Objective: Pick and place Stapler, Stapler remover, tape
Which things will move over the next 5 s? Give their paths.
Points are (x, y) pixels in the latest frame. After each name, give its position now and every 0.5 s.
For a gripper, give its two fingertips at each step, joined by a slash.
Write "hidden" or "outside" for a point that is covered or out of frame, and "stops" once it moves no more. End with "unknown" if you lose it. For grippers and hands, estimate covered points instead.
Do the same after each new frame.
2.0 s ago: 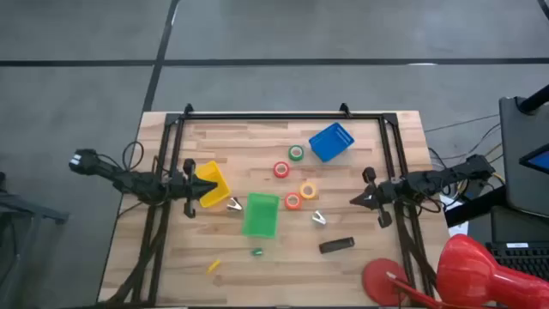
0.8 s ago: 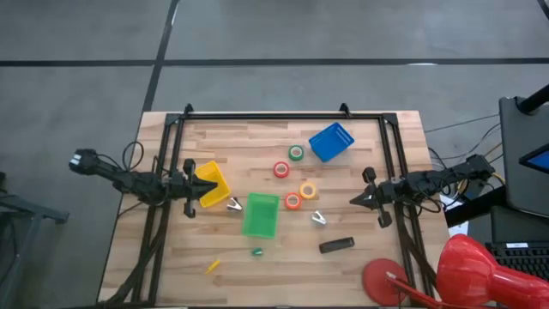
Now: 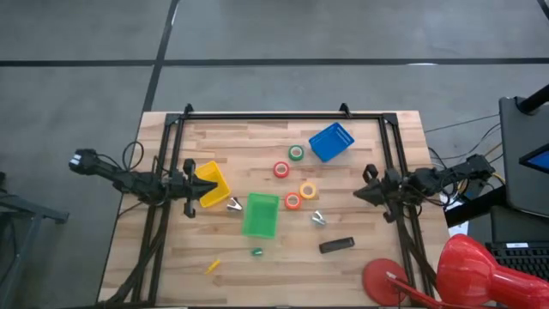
yellow tape roll: (308, 190) (308, 190) (308, 190) (308, 190) (309, 186) (313, 175) (316, 169) hidden hidden hidden hidden
robot's right gripper: (353, 193)/(353, 193) (338, 186)/(339, 182) (317, 191)/(322, 185) (308, 191)/(313, 185) (308, 189)/(310, 187) (308, 184)/(309, 183) (329, 148)/(331, 147) (340, 134)/(341, 134) (340, 136)/(342, 135) (339, 137)/(342, 136) (335, 138)/(342, 133)

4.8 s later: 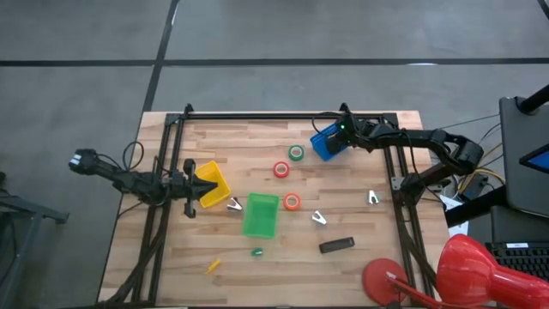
orange tape roll: (292, 202) (292, 202) (292, 202) (292, 202) (293, 200) (295, 197) (296, 195) (315, 162) (331, 137) (336, 134) (336, 134)
robot's right gripper: (338, 137)/(343, 134) (325, 145)/(332, 138) (301, 190)/(303, 182) (292, 198)/(294, 190) (291, 199)/(292, 193) (291, 197)/(292, 195) (295, 190)/(296, 189) (318, 156)/(319, 155) (336, 131)/(338, 130) stops

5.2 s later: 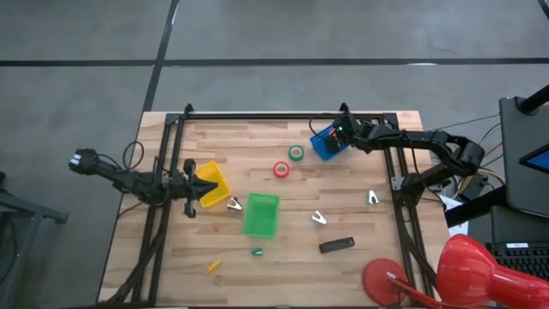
robot's right gripper: (340, 132)/(341, 132) (339, 133)/(341, 132) (339, 133)/(341, 132) (338, 134)/(340, 133) (338, 134)/(342, 132) (322, 140)/(328, 134) (304, 163)/(306, 155) (295, 164)/(296, 157) (294, 163)/(295, 157) (296, 161)/(296, 159) (300, 157)/(301, 155)

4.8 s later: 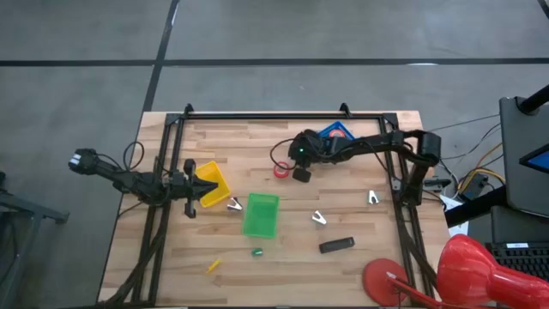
robot's right gripper: (295, 158)/(295, 156) (310, 151)/(311, 149) (323, 147)/(324, 146) (321, 151)/(323, 149) (321, 153)/(323, 151) (318, 152)/(322, 147) (316, 151)/(321, 145) (299, 172)/(300, 164) (286, 179)/(286, 172) (283, 178)/(283, 171) (284, 175)/(284, 174)

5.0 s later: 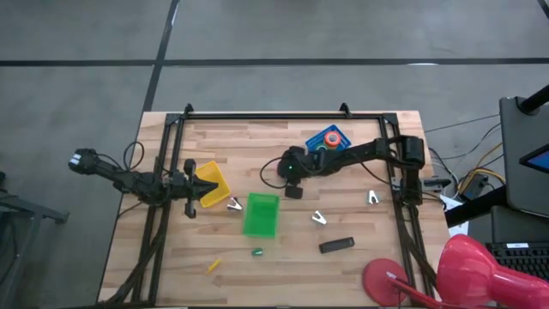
robot's right gripper: (284, 175)/(284, 174) (295, 164)/(295, 163) (315, 149)/(316, 148) (318, 151)/(319, 149) (317, 154)/(319, 151) (314, 157)/(319, 149) (313, 155)/(319, 146) (313, 192)/(316, 181) (317, 207)/(320, 198) (321, 211)/(324, 204) (321, 212)/(323, 207)

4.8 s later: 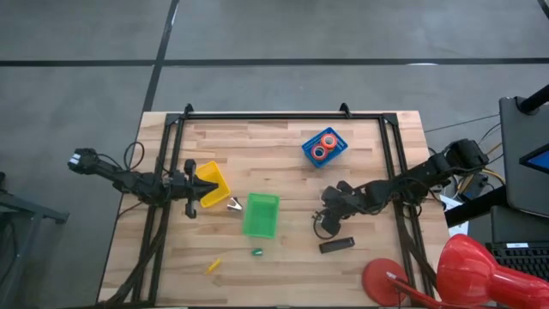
white staple remover: (319, 218) (319, 218) (319, 218) (319, 218) (317, 215) (299, 214) (286, 212) (272, 210) (266, 209) stops
robot's right gripper: (320, 212)/(323, 206) (319, 214)/(322, 208) (320, 213)/(322, 209) (321, 212)/(321, 210) (319, 208)/(319, 208) (301, 208)/(301, 208) (278, 203)/(278, 203) (267, 203)/(267, 203) (267, 205)/(267, 205) (266, 206)/(266, 205) (273, 208)/(274, 203)

